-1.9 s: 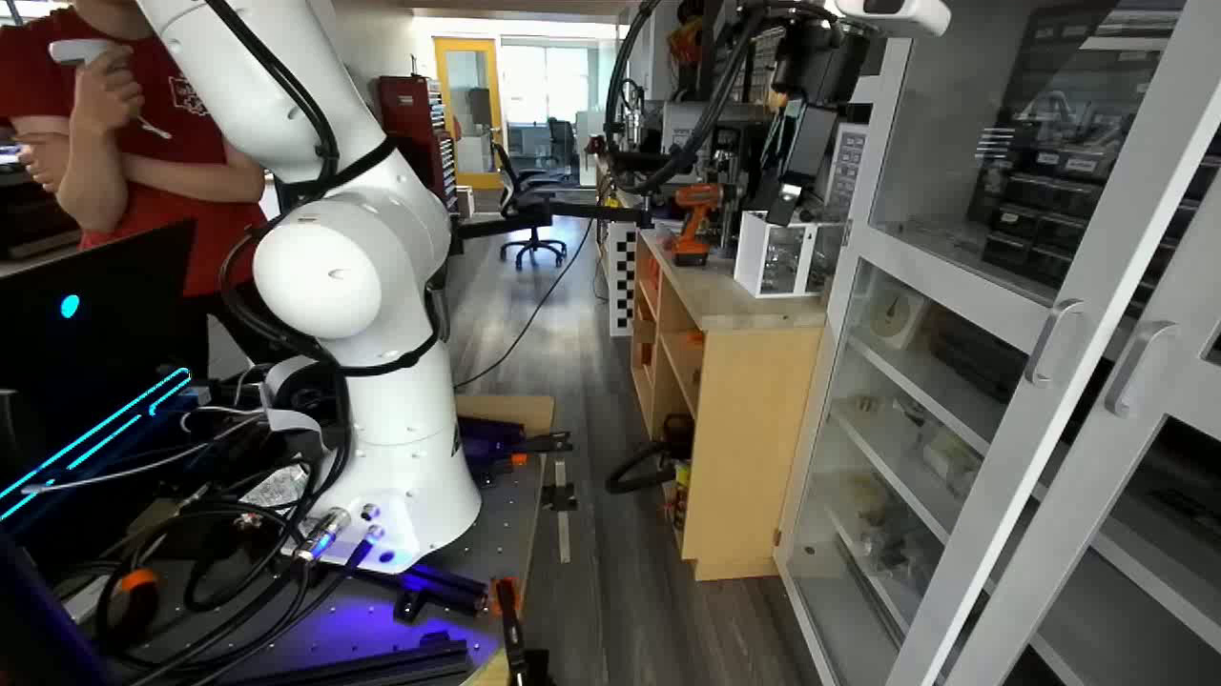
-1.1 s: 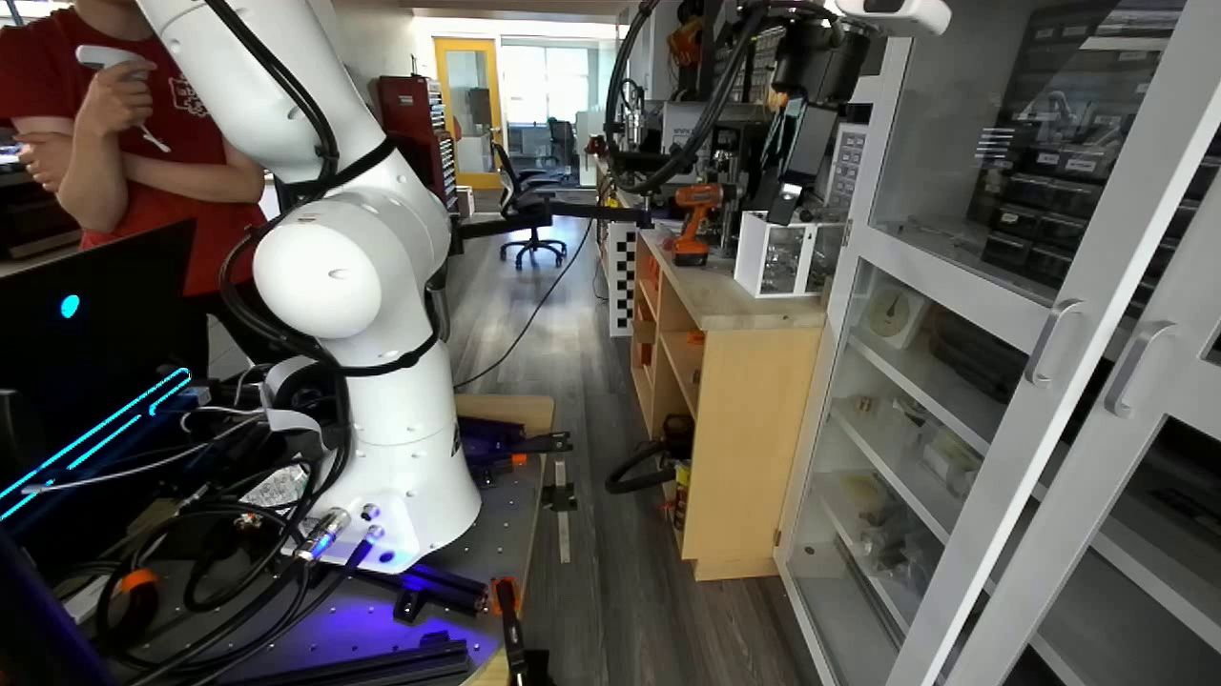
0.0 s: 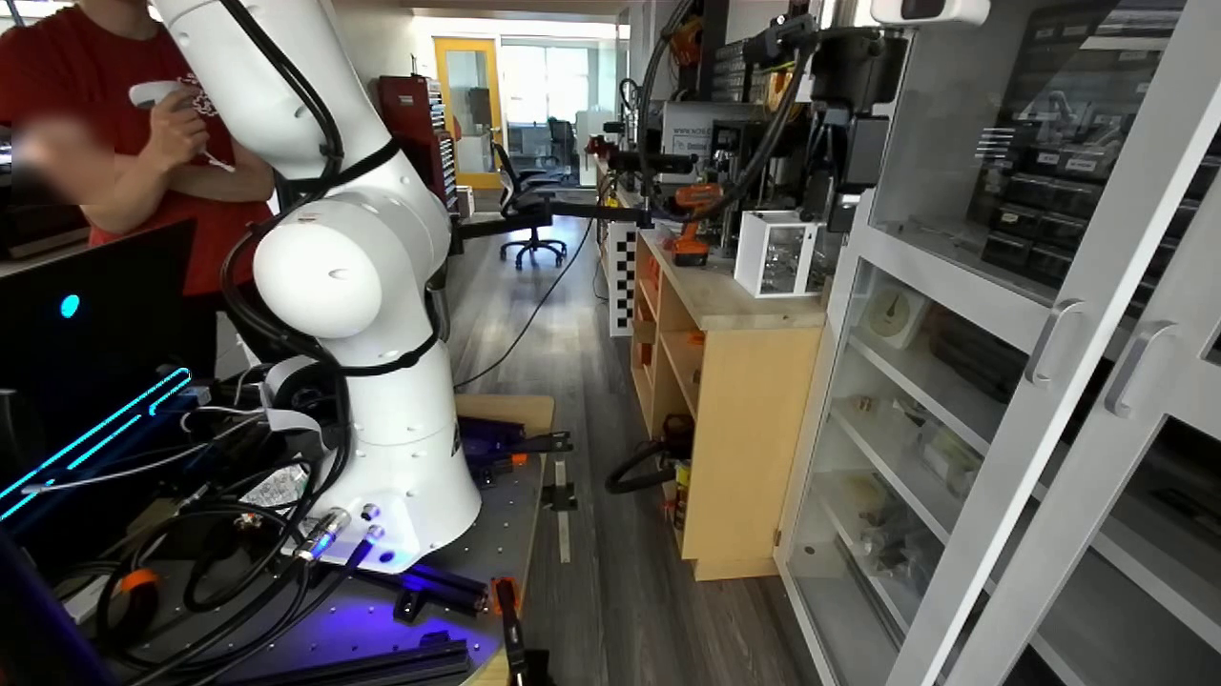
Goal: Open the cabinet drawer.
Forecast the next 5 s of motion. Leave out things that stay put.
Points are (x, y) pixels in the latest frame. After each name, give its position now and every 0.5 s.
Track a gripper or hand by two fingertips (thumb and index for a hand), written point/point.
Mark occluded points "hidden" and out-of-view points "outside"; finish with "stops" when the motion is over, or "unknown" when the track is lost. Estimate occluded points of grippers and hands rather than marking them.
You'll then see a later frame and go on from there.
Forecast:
hand on the right: (175, 90)/(198, 95) (196, 112)/(215, 117) (214, 128)/(231, 133) (188, 88)/(208, 92) (202, 87)/(221, 92) (224, 95)/(243, 102) (230, 105)/(249, 111) (236, 109)/(255, 115) (243, 111)/(262, 118) (242, 110)/(261, 118) (230, 101)/(250, 108)
hand on the left: (61, 133)/(34, 145) (102, 154)/(68, 164) (147, 175)/(116, 187) (123, 140)/(95, 157) (119, 132)/(93, 155) (131, 144)/(108, 170) (143, 151)/(122, 178) (153, 157)/(132, 183) (161, 161)/(140, 188) (163, 162)/(142, 189) (154, 155)/(132, 180)
gripper: (839, 232)/(816, 214) (899, 262)/(864, 239) (934, 288)/(895, 261) (951, 309)/(908, 279) (953, 309)/(910, 279) (986, 328)/(932, 302) (1035, 339)/(977, 313) (1054, 352)/(997, 323) (1065, 351)/(1007, 322) (1070, 350)/(1033, 333) (1054, 344)/(1044, 339)

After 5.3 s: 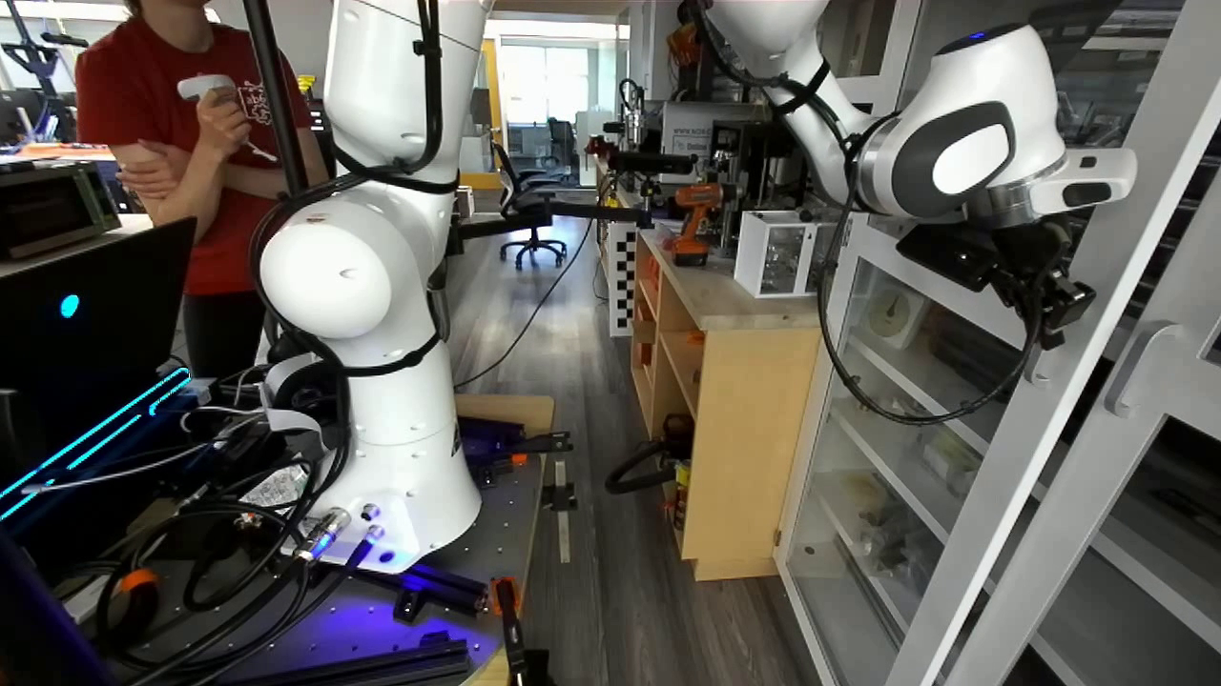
white-framed glass cabinet door: (967, 314) (958, 314) (933, 313) (906, 311) (884, 309) (873, 307) stops
hand on the right: (217, 88)/(237, 93) (183, 70)/(204, 75) (173, 56)/(194, 63) (165, 43)/(186, 50) (164, 34)/(185, 42) (165, 28)/(186, 35) (152, 26)/(174, 31) (128, 24)/(153, 28) (78, 14)/(105, 18) (35, 9)/(66, 11) (44, 8)/(76, 10)
hand on the left: (143, 143)/(120, 164) (120, 129)/(102, 151) (117, 121)/(99, 140) (115, 115)/(96, 129) (112, 108)/(94, 120) (111, 104)/(92, 117) (109, 104)/(89, 117) (108, 107)/(86, 118) (118, 108)/(92, 122) (117, 129)/(95, 144) (109, 133)/(84, 149)
gripper: (1052, 344)/(1042, 339) (1036, 344)/(1028, 339) (989, 341)/(985, 336) (922, 335)/(921, 331) (876, 329)/(877, 326) (856, 326)/(857, 323) (838, 319)/(837, 315) (826, 282)/(817, 273) (819, 261)/(812, 251) (830, 243)/(809, 231) (853, 243)/(812, 231)

